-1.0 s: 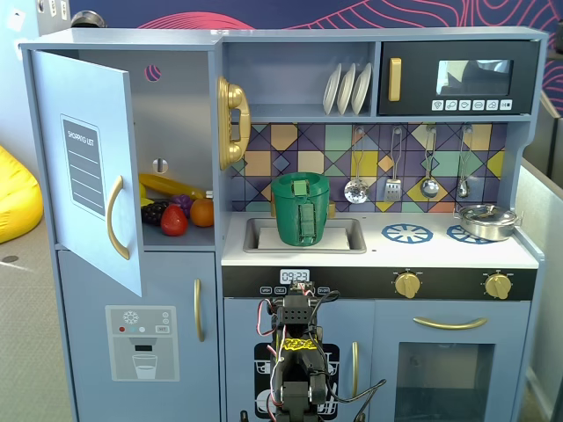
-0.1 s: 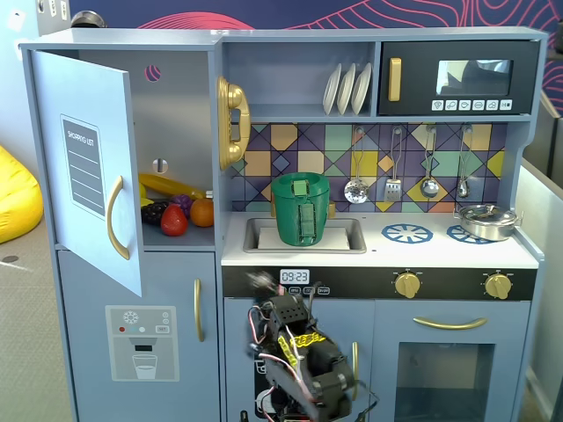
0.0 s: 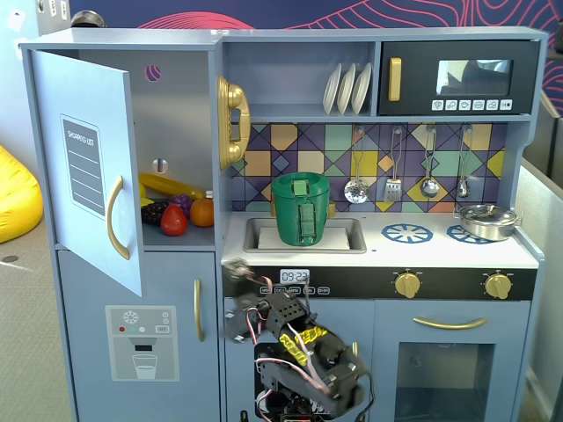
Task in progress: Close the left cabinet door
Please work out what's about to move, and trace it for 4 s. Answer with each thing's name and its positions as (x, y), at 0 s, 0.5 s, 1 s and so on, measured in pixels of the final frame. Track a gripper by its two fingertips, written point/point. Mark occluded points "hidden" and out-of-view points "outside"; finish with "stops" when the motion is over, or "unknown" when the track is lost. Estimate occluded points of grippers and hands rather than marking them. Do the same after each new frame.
blue cabinet door with shopping list: (88, 165) (88, 165) (88, 165) (88, 165) (94, 164) (107, 159) (122, 152) (128, 149) (128, 149)
black robot gripper: (225, 302)/(225, 320) (147, 308)/(143, 323) (115, 313)/(114, 330) (80, 299)/(78, 315) (77, 275)/(76, 291) (106, 251)/(104, 266) (142, 232)/(138, 245) (210, 230)/(209, 243) (280, 280)/(280, 294)

